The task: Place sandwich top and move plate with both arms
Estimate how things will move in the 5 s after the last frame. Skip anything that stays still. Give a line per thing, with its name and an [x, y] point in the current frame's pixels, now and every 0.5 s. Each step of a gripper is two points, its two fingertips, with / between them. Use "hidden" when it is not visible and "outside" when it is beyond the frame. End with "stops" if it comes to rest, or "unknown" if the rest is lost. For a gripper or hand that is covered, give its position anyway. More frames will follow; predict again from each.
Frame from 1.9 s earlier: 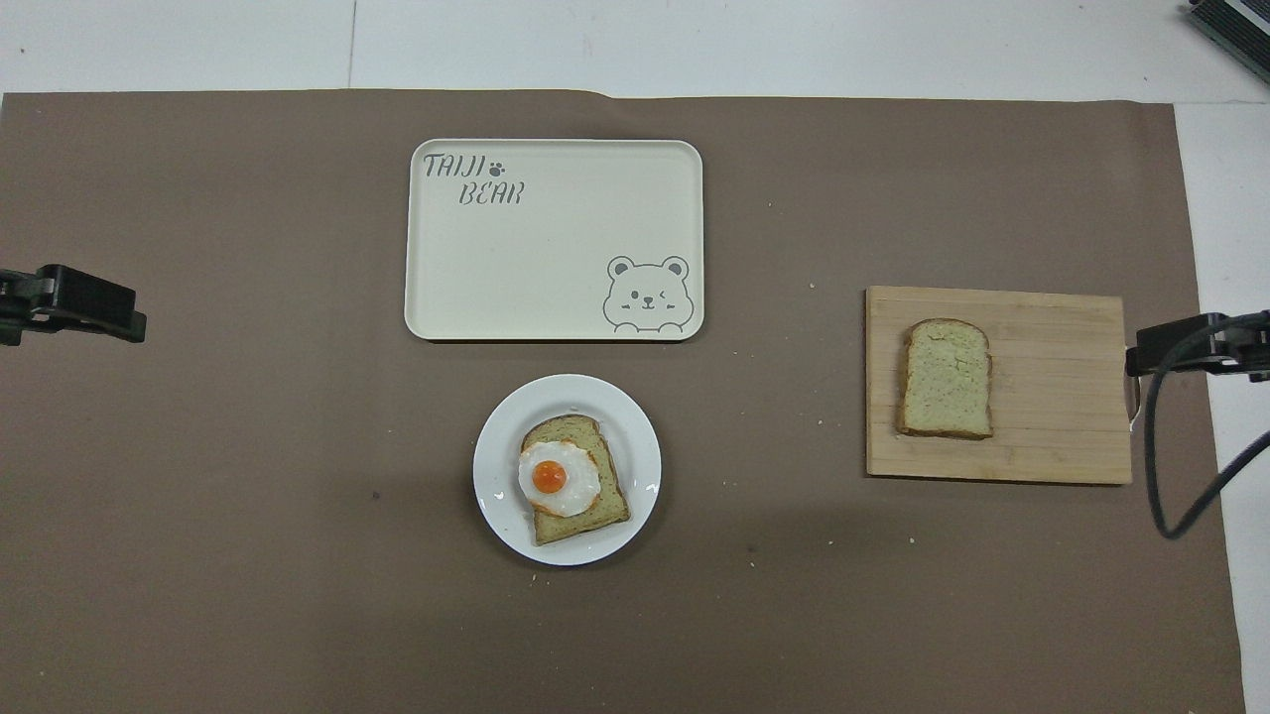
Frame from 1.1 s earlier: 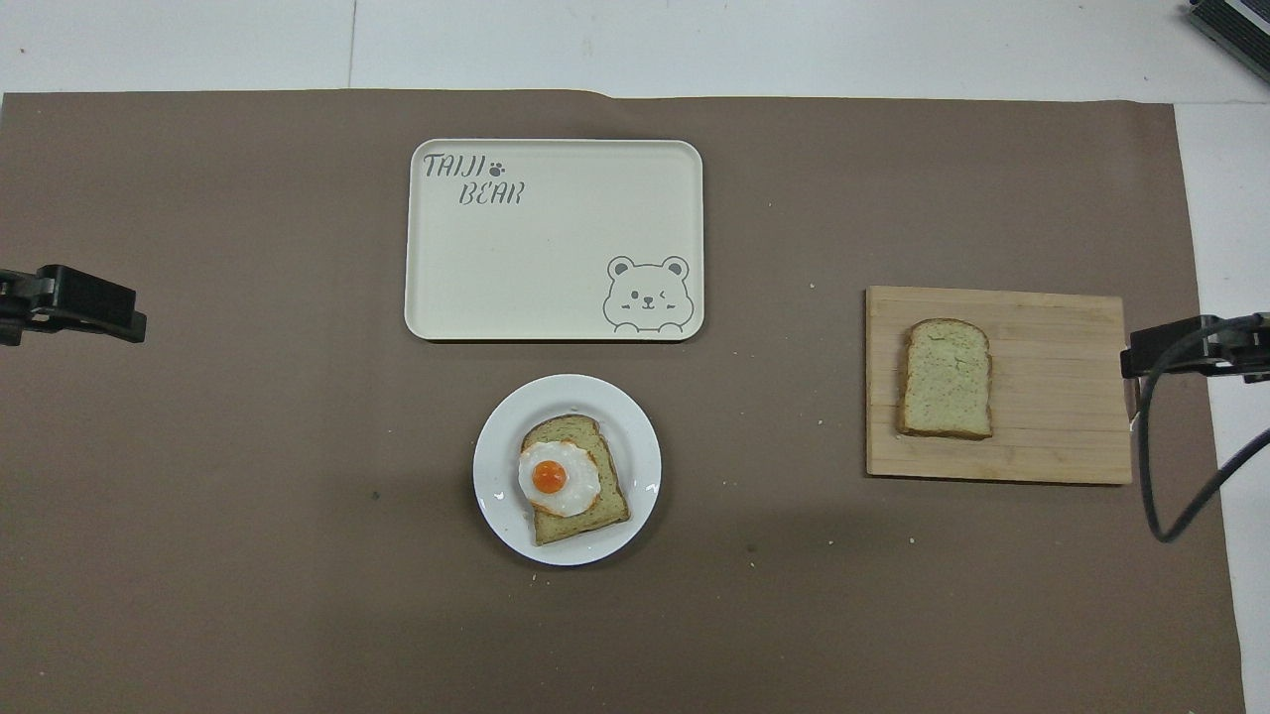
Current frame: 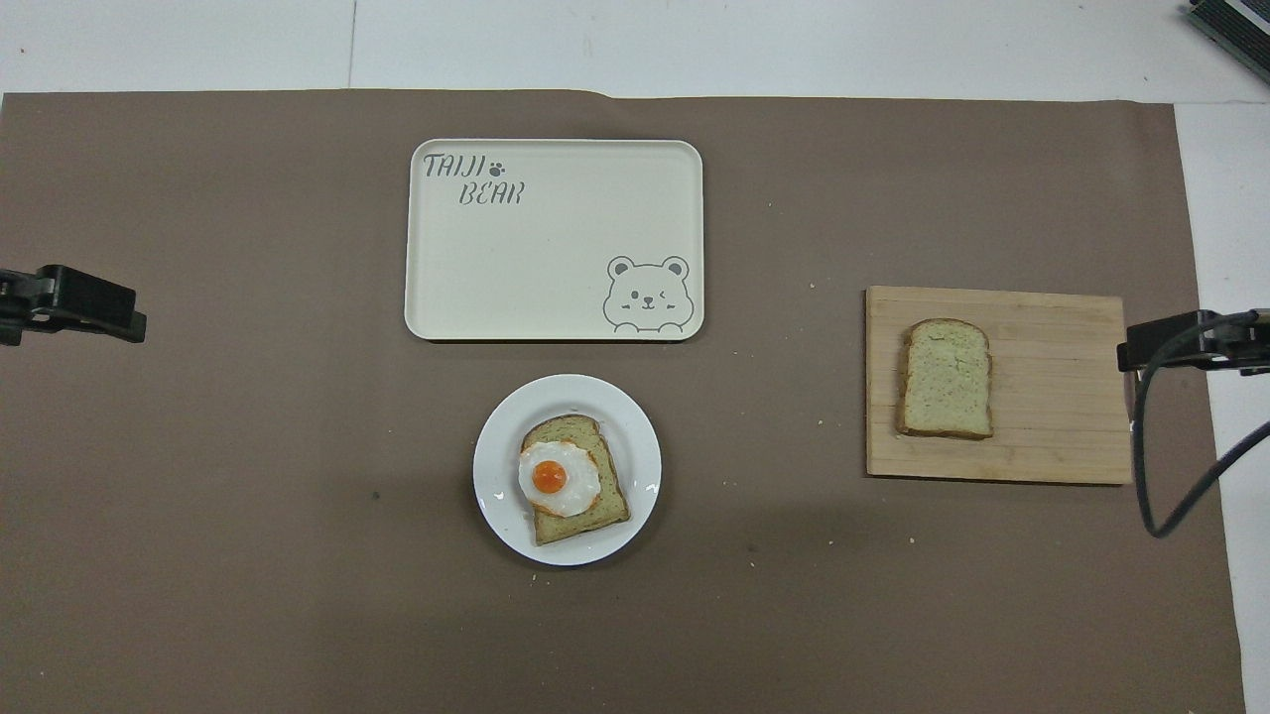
robot's right gripper: [1242, 362]/[1128, 358] [1242, 364]/[1128, 360] [1241, 365]/[1127, 361] [1217, 354]/[1109, 351] [1202, 361]/[1104, 361] [1144, 364]/[1055, 365] [1058, 369]/[983, 369] [1026, 373]/[958, 372] [1011, 377]/[945, 375] [999, 380]/[935, 376] [978, 379]/[942, 376]

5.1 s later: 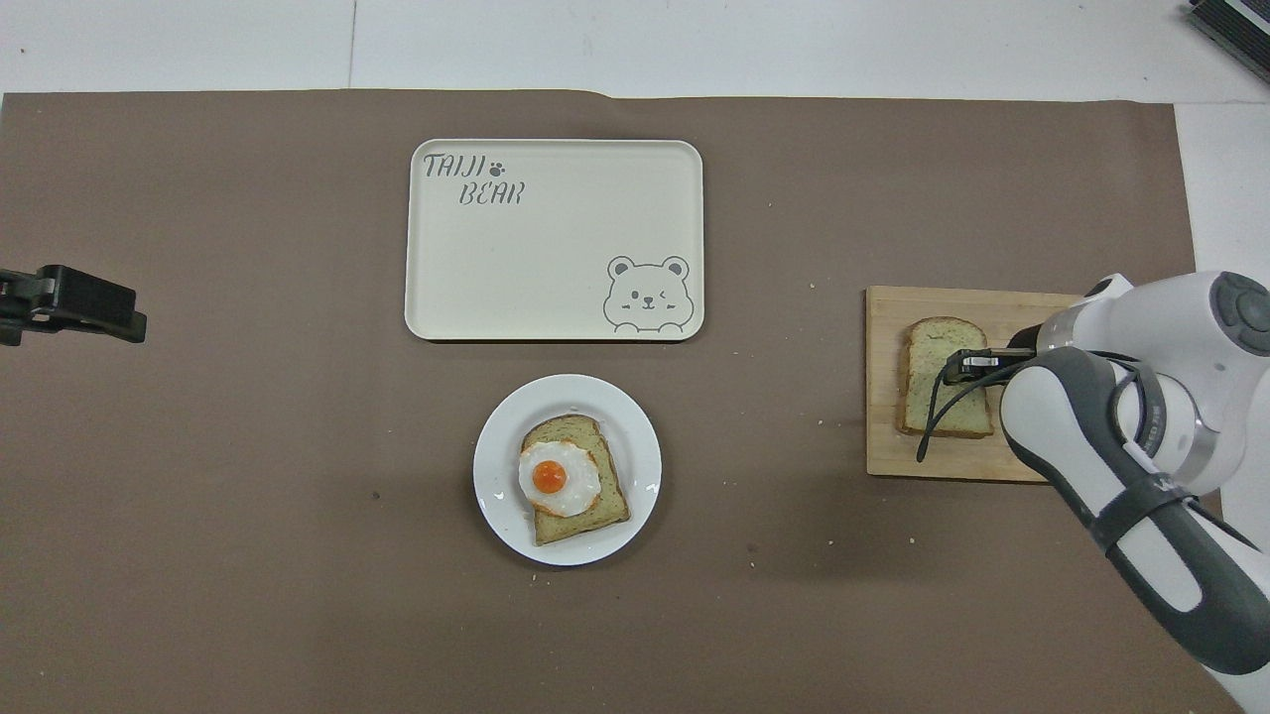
plain bread slice: [945, 377] [936, 377] [933, 370] [921, 361] [843, 382] [731, 416] [639, 435] [580, 463] [567, 472] stops
robot's right gripper: [977, 378]/[946, 376] [968, 376]/[962, 376] [965, 367]/[959, 366] [973, 353]/[967, 353] [881, 363]/[876, 363] [767, 399]/[761, 400] [680, 427]/[674, 427] [617, 455]/[611, 455] [604, 468]/[598, 467] [604, 471]/[598, 471] [637, 459]/[582, 457]

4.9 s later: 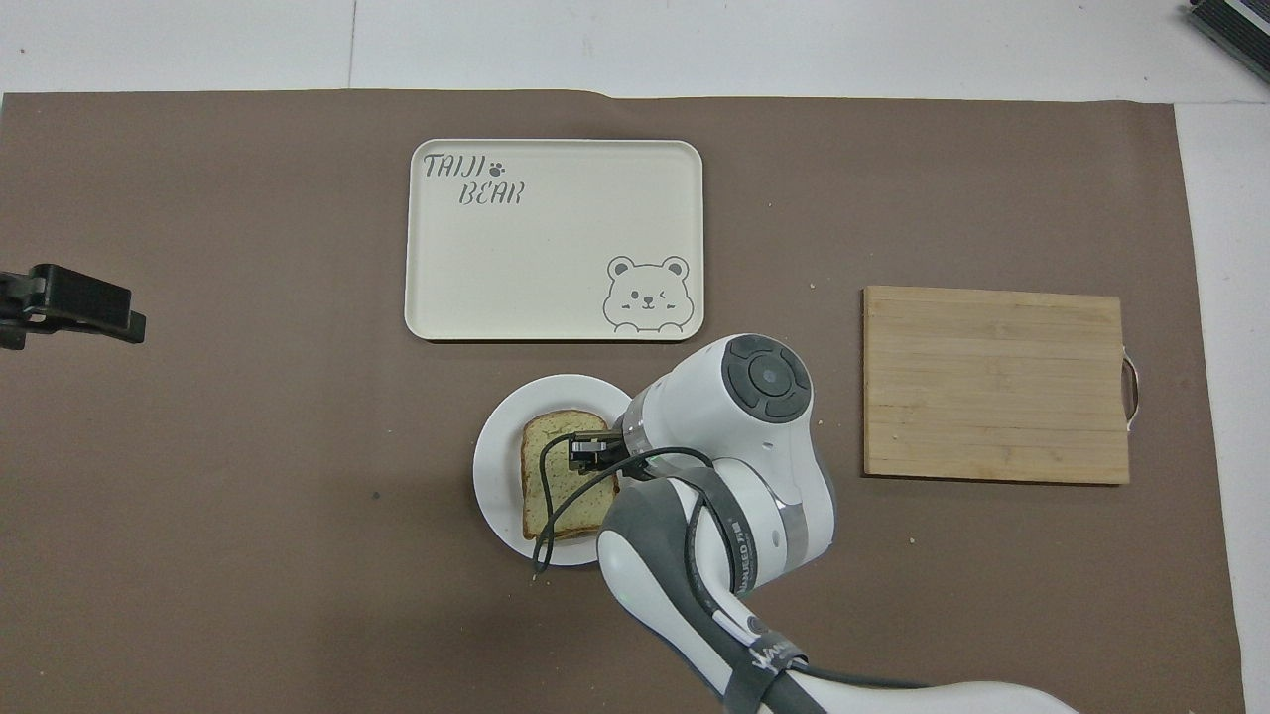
plain bread slice: [571, 474] [571, 474] [571, 474] [571, 474] [571, 474] [571, 474] [571, 474] [574, 474] [580, 487] [580, 488] [552, 443]
round white plate: [568, 470] [568, 470] [568, 470] [568, 470] [568, 470] [568, 470] [568, 470] [570, 470] [575, 474] [572, 469] [544, 427]
bread slice with fried egg: [574, 478] [574, 478] [574, 478] [574, 478] [574, 478] [574, 478] [574, 478] [576, 478] [580, 484] [578, 481] [552, 441]
robot's left gripper: [132, 329]/[21, 337] [180, 365]/[79, 374] [258, 371]/[170, 381] [305, 383]/[230, 399] [372, 417]/[311, 430] [442, 458]/[393, 460] [510, 479]/[471, 479] [513, 489]/[490, 490] [519, 491]/[514, 492] [518, 490]/[513, 490] [486, 447]/[482, 448]
robot's right gripper: [623, 466]/[585, 465] [707, 419]/[633, 421] [831, 355]/[751, 356] [927, 322]/[837, 314] [1006, 321]/[907, 310] [1087, 315]/[978, 297] [1211, 328]/[1091, 317] [1222, 371]/[1104, 368] [1228, 371]/[1109, 369] [1249, 367]/[1125, 367] [1244, 366]/[1120, 367]

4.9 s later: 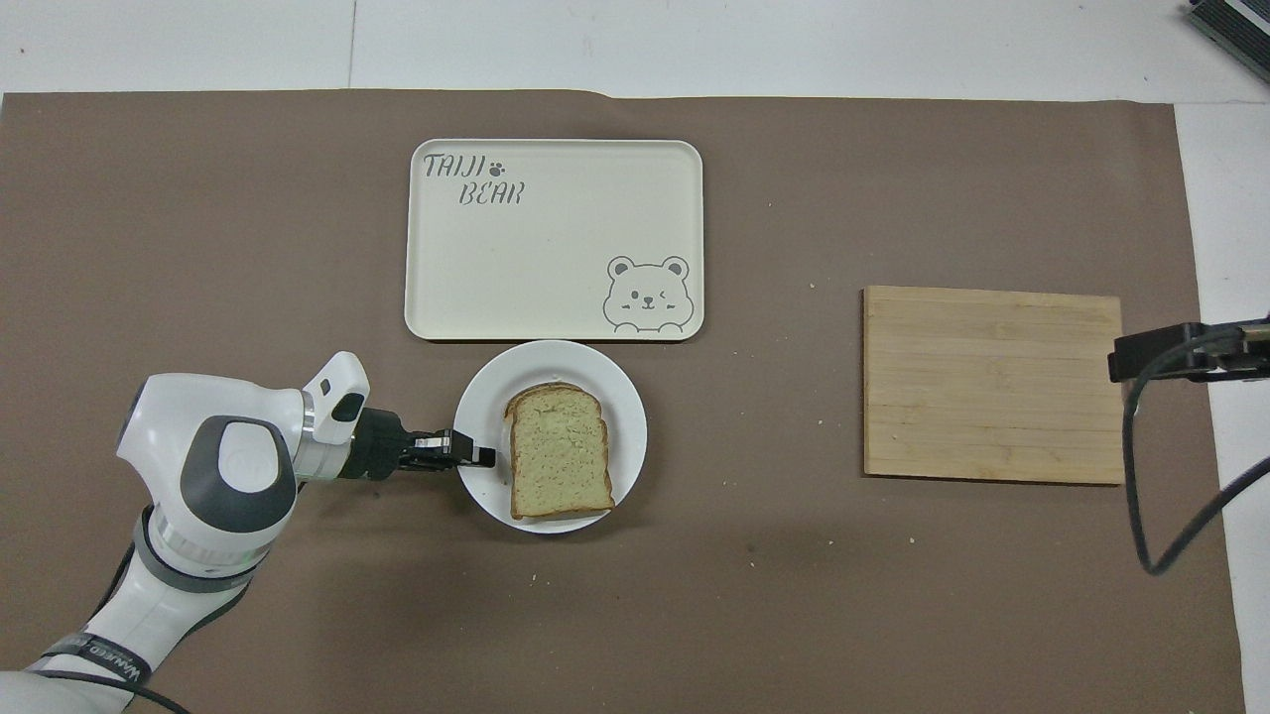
plain bread slice: [558, 452] [523, 392] [505, 309] [525, 269] [548, 242] [571, 247] stops
round white plate: [550, 436] [515, 376] [495, 295] [515, 256] [538, 229] [561, 236] stops
bread slice with fried egg: [558, 450] [523, 392] [505, 311] [525, 271] [548, 244] [571, 250] stops
robot's left gripper: [492, 456]/[488, 457] [455, 400]/[452, 401] [437, 326]/[435, 329] [443, 262]/[441, 265] [492, 262]/[489, 265] [505, 265]/[495, 273] [437, 257]/[398, 284] [347, 274]/[280, 290] [226, 265]/[131, 267] [157, 328]/[47, 324] unknown

